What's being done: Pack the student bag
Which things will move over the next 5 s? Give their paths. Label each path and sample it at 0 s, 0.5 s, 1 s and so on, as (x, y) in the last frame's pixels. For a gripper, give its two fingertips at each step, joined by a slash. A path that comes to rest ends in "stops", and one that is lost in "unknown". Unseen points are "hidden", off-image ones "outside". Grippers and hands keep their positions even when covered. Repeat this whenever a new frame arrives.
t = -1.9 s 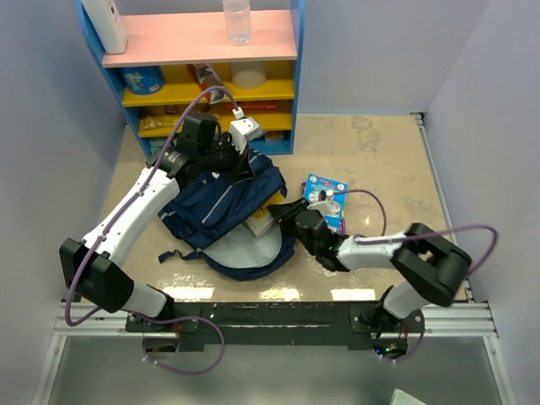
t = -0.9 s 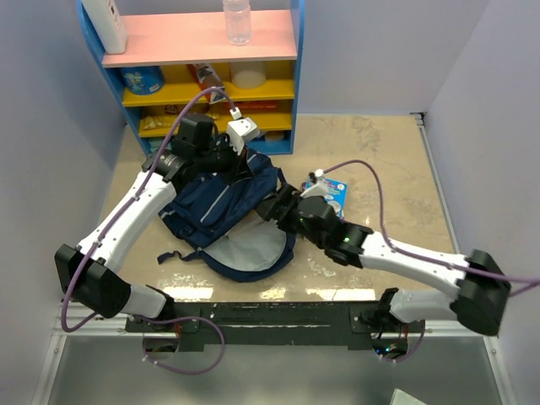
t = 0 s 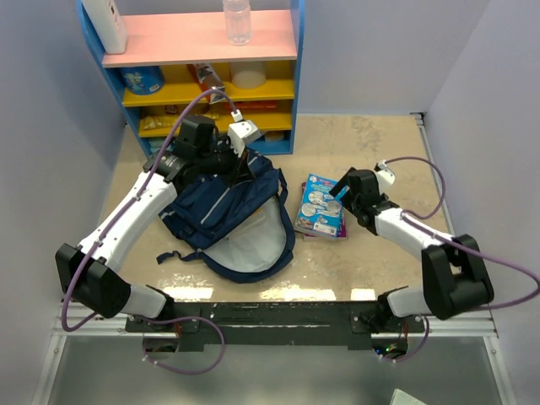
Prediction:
light blue book: (321, 206) (319, 202) (320, 200) (328, 205) (319, 212) (298, 227) (278, 240) (268, 236) (262, 234) (264, 239) (257, 237)
robot's right gripper: (336, 189)/(356, 206) (327, 182)/(342, 197) (340, 185)/(343, 188) (359, 189)/(363, 193) (339, 176)/(342, 179) (308, 196)/(309, 198) (286, 209)/(288, 211) (271, 205)/(272, 208) (264, 194)/(266, 196) (271, 212)/(274, 214) (267, 210)/(270, 212)

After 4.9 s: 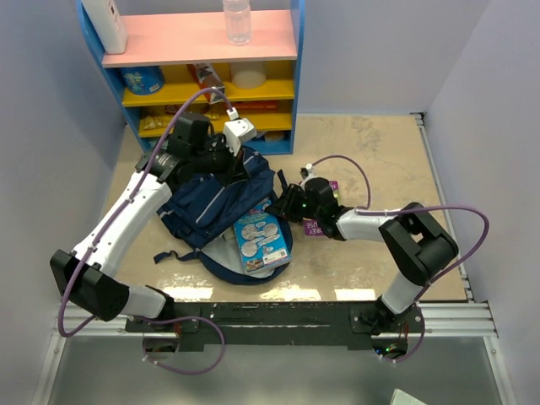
light blue book: (260, 239) (242, 230) (238, 228) (237, 222) (235, 215) (233, 208) (233, 208) (233, 208) (233, 208) hidden hidden
purple Treehouse book: (322, 209) (322, 209) (322, 209) (322, 209) (322, 209) (322, 209) (322, 209) (322, 209) (311, 212) (296, 222) (301, 220)
robot's left gripper: (250, 175)/(250, 175) (251, 176)/(251, 176) (252, 177)/(252, 177) (252, 177)/(252, 177) (252, 177)/(252, 177) (251, 177)/(251, 177) (252, 178)/(252, 178) (252, 178)/(252, 178) (254, 180)/(254, 180) (257, 184)/(257, 184) (257, 184)/(257, 184)
robot's right gripper: (267, 211)/(270, 212) (253, 201)/(256, 202) (257, 196)/(266, 198) (257, 250)/(257, 250) (257, 252)/(257, 252) (256, 222)/(257, 222) (313, 191)/(336, 203) (334, 205)/(355, 219) (313, 200)/(330, 211) (301, 212)/(312, 222) (296, 210)/(308, 218)

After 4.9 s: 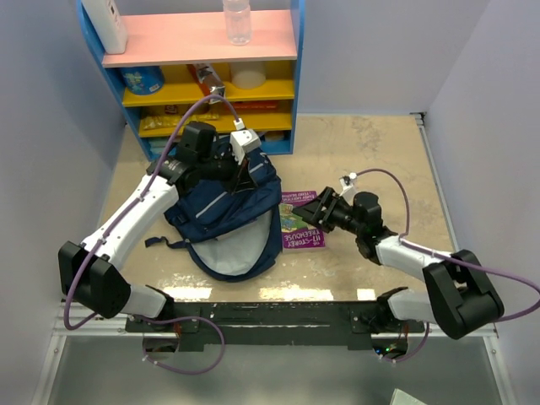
navy blue backpack: (221, 209) (220, 209) (219, 208) (219, 208) (214, 208) (205, 206) stops
purple Treehouse book: (301, 220) (301, 220) (301, 220) (301, 220) (301, 220) (301, 220) (302, 220) (303, 221) (300, 225) (295, 224) (290, 215)
robot's left gripper: (257, 184)/(257, 184) (250, 169)/(254, 175) (302, 207)/(302, 223) (295, 236)/(296, 243) (293, 223)/(295, 228) (270, 210)/(272, 213) (277, 220)/(278, 223) (279, 221)/(280, 223) (277, 221)/(278, 222) (274, 217)/(275, 219) (280, 219)/(280, 220)
robot's right gripper: (293, 210)/(302, 217) (312, 207)/(328, 216) (314, 219)/(330, 228) (318, 217)/(335, 226) (318, 213)/(335, 221) (317, 212)/(333, 221) (313, 213)/(331, 222) (305, 212)/(319, 220) (306, 211)/(317, 218) (303, 221)/(310, 229) (294, 210)/(297, 214)

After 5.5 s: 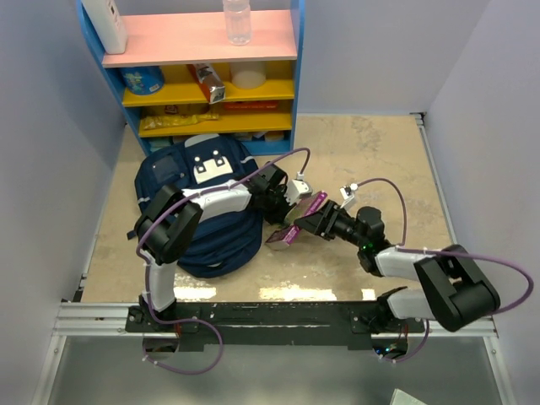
navy blue backpack: (202, 205) (202, 205) (202, 205) (202, 205) (202, 205) (203, 202) (206, 201) (211, 201) stops
purple Treehouse book: (296, 220) (301, 231) (302, 230) (301, 227) (302, 225) (302, 223) (298, 226) (276, 235) (243, 256) (234, 256) (229, 243)
robot's left gripper: (283, 221)/(283, 222) (283, 220)/(283, 221) (268, 193)/(273, 202) (224, 215)/(231, 241) (216, 208)/(225, 234) (223, 218)/(223, 218) (226, 195)/(226, 195) (230, 187)/(230, 187) (231, 185)/(231, 185) (232, 185)/(232, 185) (233, 180)/(233, 180)
robot's right gripper: (294, 221)/(302, 224) (297, 233)/(306, 238) (303, 234)/(306, 236) (302, 232)/(305, 233) (302, 228)/(305, 230) (302, 226)/(305, 227) (298, 228)/(301, 230) (282, 237)/(282, 238) (246, 260)/(248, 263) (244, 267)/(245, 268) (232, 240)/(233, 240)

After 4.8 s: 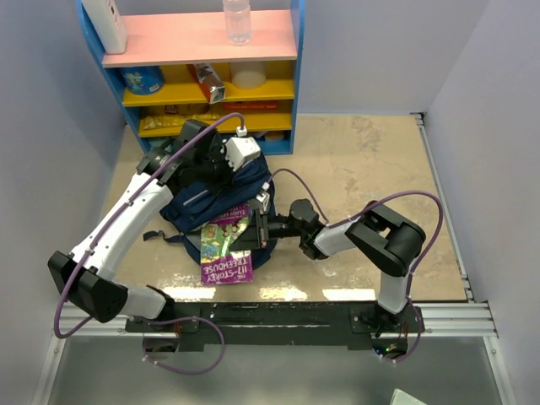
navy blue backpack: (214, 202) (215, 202) (217, 202) (219, 202) (222, 203) (228, 205) (230, 208) (231, 208) (229, 206) (236, 209) (239, 211)
purple Treehouse book: (226, 246) (236, 236) (242, 228) (239, 222) (235, 214) (237, 212) (238, 218) (238, 218) (235, 213) (240, 220) hidden
robot's left gripper: (232, 183)/(232, 183) (233, 182)/(233, 182) (232, 180)/(232, 180) (232, 177)/(232, 177) (234, 178)/(234, 178) (235, 181)/(235, 181) (241, 184)/(241, 184) (242, 184)/(242, 184) (239, 182)/(239, 182) (250, 193)/(250, 193) (255, 196)/(258, 206)
robot's right gripper: (230, 247)/(230, 247) (243, 237)/(245, 237) (241, 225)/(244, 226) (245, 230)/(247, 232) (225, 200)/(232, 205) (240, 202)/(260, 207) (258, 250)/(268, 248) (264, 227)/(264, 227) (257, 212)/(257, 212) (277, 219)/(290, 219) (265, 259)/(289, 251)

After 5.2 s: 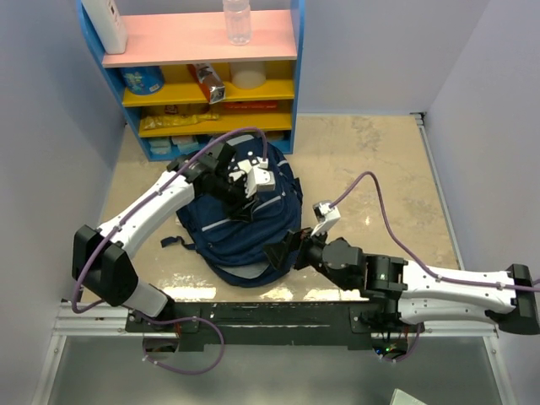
navy blue backpack: (240, 211) (236, 211) (235, 211) (237, 210) (246, 205) (247, 203) (248, 203) (252, 201) (261, 192) stops
robot's left gripper: (251, 214)/(252, 219) (242, 211)/(245, 237) (207, 144)/(222, 168) (178, 160)/(193, 178) (185, 177)/(196, 197) (199, 194)/(206, 220) (204, 187)/(211, 209) (203, 184)/(212, 205) (203, 186)/(211, 207) stops
robot's right gripper: (262, 247)/(287, 239) (242, 270)/(268, 259) (229, 289)/(253, 274) (244, 289)/(265, 278) (298, 243)/(320, 244) (270, 255)/(300, 246) (233, 282)/(260, 270) (228, 291)/(252, 280) (280, 243)/(303, 245) (273, 249)/(293, 247) (271, 244)/(288, 242)

